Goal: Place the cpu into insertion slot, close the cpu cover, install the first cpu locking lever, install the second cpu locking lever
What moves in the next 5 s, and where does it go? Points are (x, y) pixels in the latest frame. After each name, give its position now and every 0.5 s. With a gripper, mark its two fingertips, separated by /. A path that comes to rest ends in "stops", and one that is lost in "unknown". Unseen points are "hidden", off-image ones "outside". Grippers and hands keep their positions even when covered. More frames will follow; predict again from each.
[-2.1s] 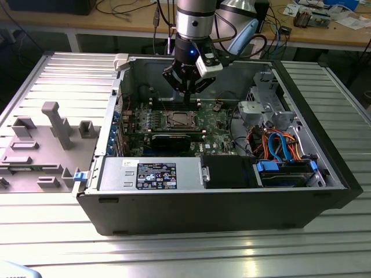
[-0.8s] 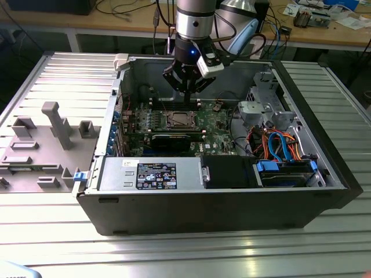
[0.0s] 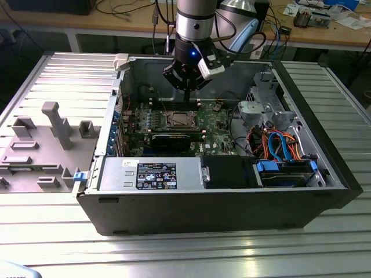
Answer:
gripper: (186, 100)/(186, 100) (186, 100)/(186, 100) (186, 100)/(186, 100) (186, 99)/(186, 99) (186, 99)/(186, 99) (186, 98)/(186, 98) (184, 98)/(184, 98) (182, 98)/(182, 98) (180, 98)/(180, 98) (178, 98)/(178, 98) (177, 98)/(176, 98)

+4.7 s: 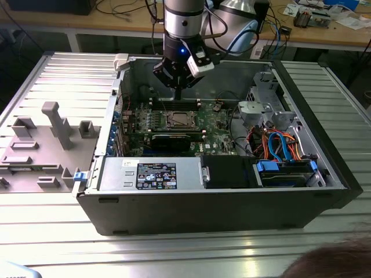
gripper: (177, 98)/(177, 98) (176, 98)/(176, 98) (175, 98)/(175, 98) (174, 98)/(173, 98) (172, 98)/(172, 98) (171, 98)/(171, 98) (170, 98)/(170, 98) (168, 98)/(167, 98) (166, 98)/(166, 98) stops

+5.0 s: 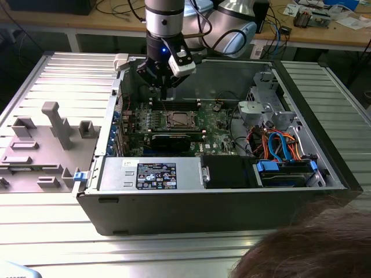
gripper: (163, 98)/(163, 98) (159, 98)/(158, 98) (157, 98)/(157, 98) (156, 98)/(156, 98) (154, 98)/(154, 98) (154, 97)/(154, 97) (154, 94)/(154, 94) stops

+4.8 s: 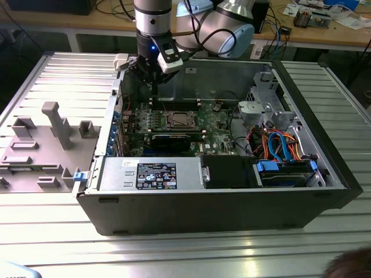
metal CPU locking lever: (162, 101) (162, 101) (163, 101) (163, 101) (164, 101) (165, 101) (167, 101) (172, 103) (177, 105) stops
gripper: (155, 93)/(155, 93) (155, 93)/(155, 93) (156, 93)/(156, 93) (157, 93)/(157, 93) (159, 94)/(159, 94) (162, 94)/(162, 94) (165, 94)/(164, 94) (167, 94)/(167, 94) stops

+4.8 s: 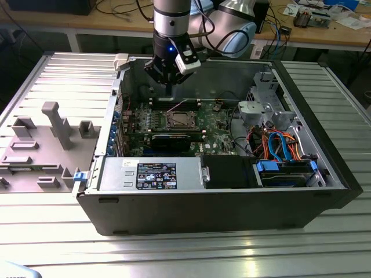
gripper: (169, 94)/(168, 94) (170, 95)/(170, 95) (171, 95)/(171, 95) (172, 95)/(172, 95) (173, 96)/(173, 96) (173, 96)/(173, 96) (174, 96)/(174, 96) (175, 96)/(175, 96) stops

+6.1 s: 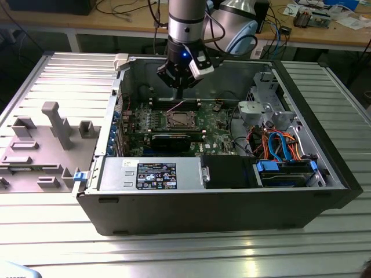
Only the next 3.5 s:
gripper: (179, 97)/(179, 97) (180, 98)/(180, 98) (181, 98)/(181, 98) (181, 99)/(181, 99) (180, 100)/(180, 100) (179, 101)/(178, 101) (179, 103)/(178, 103) (181, 105)/(180, 105)

